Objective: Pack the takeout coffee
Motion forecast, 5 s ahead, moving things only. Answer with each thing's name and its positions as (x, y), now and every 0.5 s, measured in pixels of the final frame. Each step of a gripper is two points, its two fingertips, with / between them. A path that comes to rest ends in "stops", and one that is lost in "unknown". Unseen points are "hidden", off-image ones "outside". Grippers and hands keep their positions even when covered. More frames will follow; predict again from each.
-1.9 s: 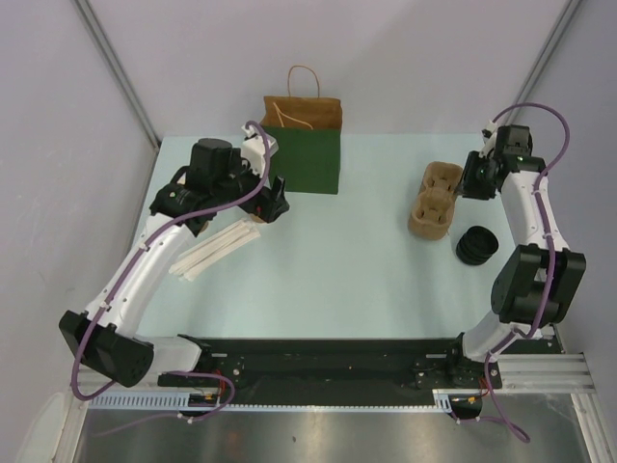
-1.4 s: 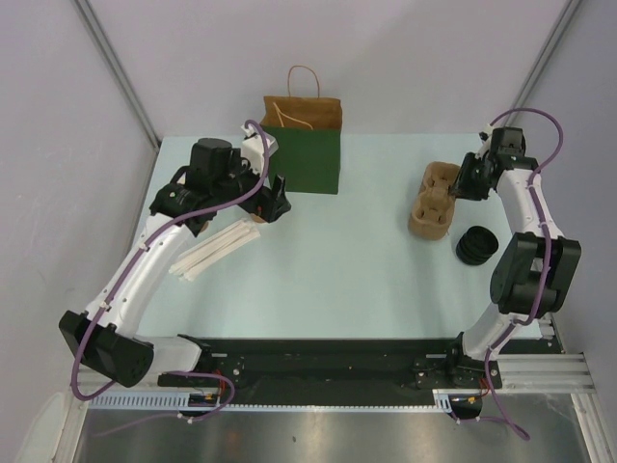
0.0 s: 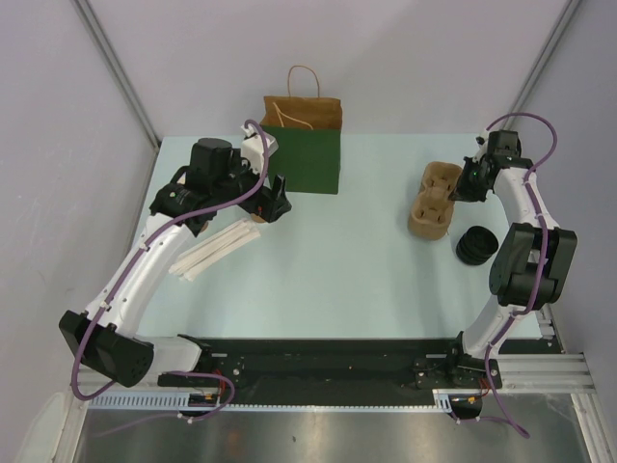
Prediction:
brown pulp cup carrier: (436, 195) (436, 189) (422, 183) (375, 180) (360, 205) (353, 212) (307, 237) (268, 266) (255, 275) stops
robot's left gripper: (263, 189)/(290, 206) (264, 189)/(291, 206) (265, 188)/(291, 205) (286, 189)/(306, 204) (324, 217)/(336, 224) (336, 221)/(338, 222) (308, 245)/(308, 245) (251, 276)/(251, 276) (230, 272)/(245, 279) (213, 149)/(240, 174) (292, 108)/(305, 143)
robot's right gripper: (451, 198)/(451, 198) (452, 190)/(452, 190) (453, 180)/(453, 180) (395, 182)/(395, 182) (377, 206)/(377, 206) (371, 213)/(371, 213) (361, 217)/(374, 215) (374, 208)/(387, 208) (395, 199)/(409, 197) (412, 188)/(435, 180) (422, 185)/(448, 181)

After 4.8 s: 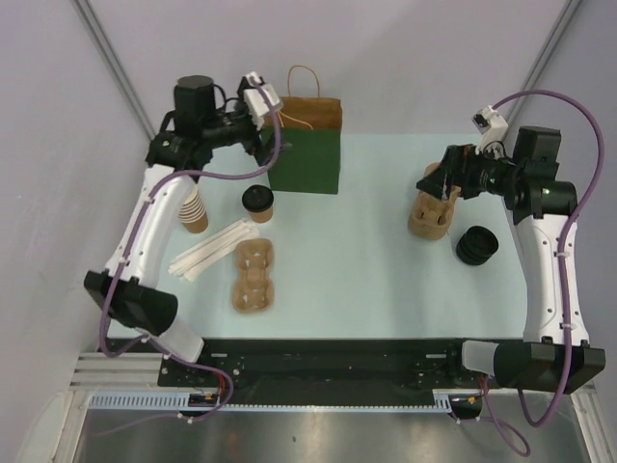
green paper bag: (302, 145) (301, 146) (299, 147) (304, 175) (312, 213) (319, 237) (326, 245) (327, 244) (348, 225) (352, 221) (345, 231)
robot's left gripper: (272, 110)/(290, 144) (330, 107)/(333, 139) (328, 142)/(327, 152) (328, 199)/(328, 199) (314, 272)/(314, 272) (313, 285)/(313, 285) (315, 287)/(315, 287) (315, 286)/(315, 286) (330, 262)/(302, 284) (342, 141)/(357, 182) (324, 139)/(336, 153)
robot's right gripper: (419, 184)/(444, 178) (422, 189)/(449, 184) (424, 178)/(450, 175) (423, 150)/(447, 144) (399, 142)/(421, 128) (349, 163)/(360, 133) (329, 188)/(330, 155) (324, 198)/(321, 179) (355, 168)/(355, 168) (356, 161)/(356, 161) (350, 175)/(350, 175)

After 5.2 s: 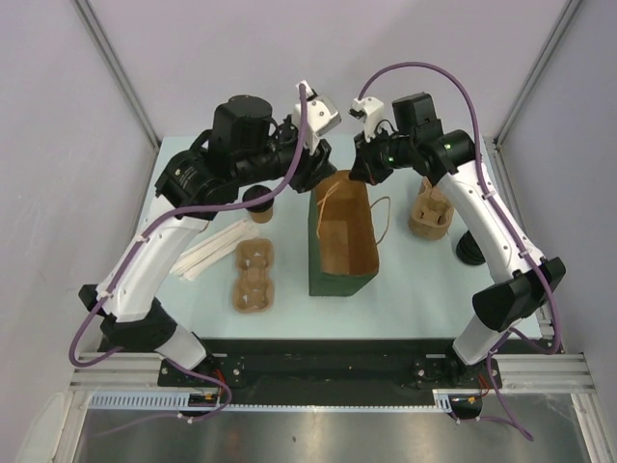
green paper bag: (342, 234) (335, 234) (325, 234) (321, 234) (329, 238) (335, 240) (341, 242) (336, 243) (336, 245) (338, 250) (342, 253)
robot's left gripper: (326, 156)/(336, 169) (339, 175)/(348, 189) (330, 180)/(335, 187) (308, 177)/(308, 177) (291, 200)/(291, 200) (306, 227)/(306, 227) (300, 207)/(312, 213) (271, 177)/(289, 190) (246, 205)/(260, 229) (250, 206)/(258, 231) (249, 226)/(251, 245)
robot's right gripper: (350, 176)/(350, 176) (351, 175)/(351, 175) (350, 175)/(350, 175) (352, 176)/(352, 176) (352, 183)/(352, 183) (353, 183)/(353, 183) (353, 183)/(353, 183) (358, 184)/(358, 184) (361, 189)/(361, 189) (362, 192)/(362, 192) (360, 194)/(360, 194)

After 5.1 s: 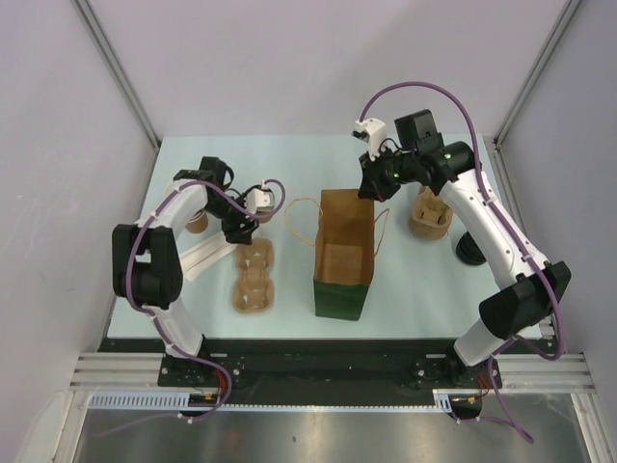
brown pulp cup carrier: (254, 275) (254, 275) (255, 274) (266, 207) (292, 117) (325, 177) (341, 235) (335, 257) (333, 270) stops
green paper bag: (344, 254) (344, 254) (344, 253) (345, 253) (347, 254) (346, 254) (343, 255) (335, 258) (333, 262) stops
robot's left gripper: (250, 225)/(251, 243) (251, 233)/(252, 248) (250, 247)/(250, 247) (228, 166)/(228, 166) (242, 82)/(242, 82) (316, 162)/(316, 162) (328, 199)/(328, 199) (339, 224)/(339, 224) (334, 249)/(334, 249) (333, 242)/(333, 242) (341, 225)/(340, 244)
robot's right gripper: (360, 195)/(360, 195) (359, 194)/(359, 194) (359, 194)/(359, 194) (359, 193)/(359, 193) (360, 194)/(360, 194) (359, 192)/(359, 192) (357, 196)/(357, 196) (356, 199)/(356, 199) (356, 206)/(356, 206) (353, 207)/(353, 207) (353, 209)/(353, 209)

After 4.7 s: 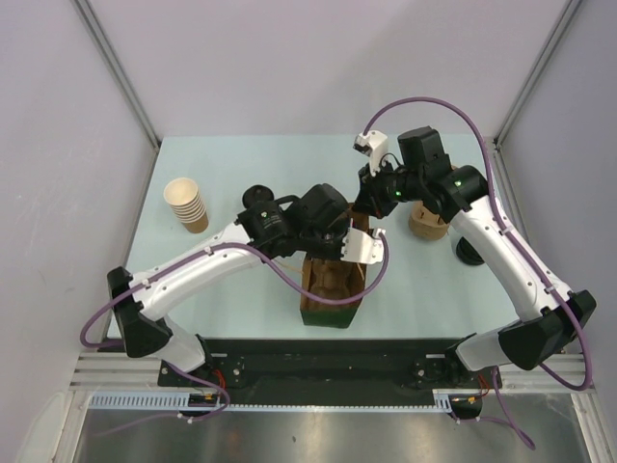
coffee cup with black lid: (258, 204) hidden (258, 204) (258, 204) (258, 204) (258, 204) (258, 204) (257, 204) (275, 146) (321, 178) hidden
robot's left gripper: (336, 236)/(335, 248) (347, 190)/(349, 229) (256, 113)/(286, 143) (240, 174)/(267, 184) (245, 189)/(271, 198) (243, 192)/(269, 201) (244, 193)/(269, 201) (245, 194)/(266, 200) (249, 125)/(272, 141) (311, 165)/(319, 211) (336, 221)/(338, 255)

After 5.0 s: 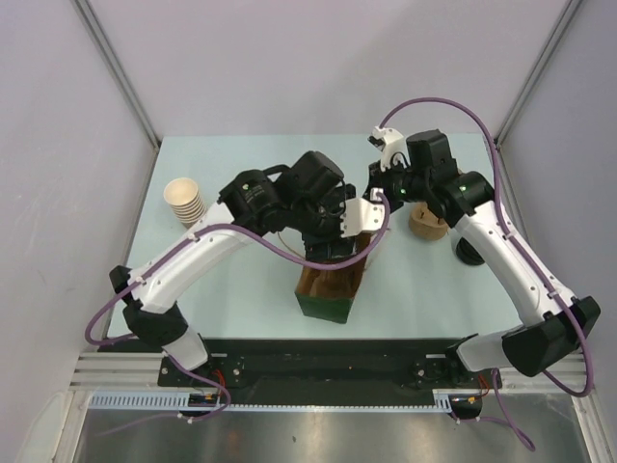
green paper bag: (334, 262) (319, 275) (330, 259) (330, 260) (331, 264) (325, 270) (323, 279) (321, 287) (321, 289) stops
robot's left gripper: (336, 221)/(338, 255) (329, 236)/(333, 267) (322, 231)/(327, 263) (321, 240)/(324, 273) (319, 255)/(321, 288) (314, 249)/(320, 282) (321, 255)/(326, 287) (331, 267)/(335, 299) (334, 267)/(338, 298) stops
robot's right gripper: (359, 204)/(359, 204) (369, 223)/(369, 223) (368, 256)/(385, 243) (356, 228)/(372, 206) (345, 229)/(345, 228) (341, 234)/(341, 234) (338, 247)/(338, 247) (339, 250)/(339, 250) (338, 253)/(338, 253) (336, 256)/(336, 256) (336, 259)/(336, 259)

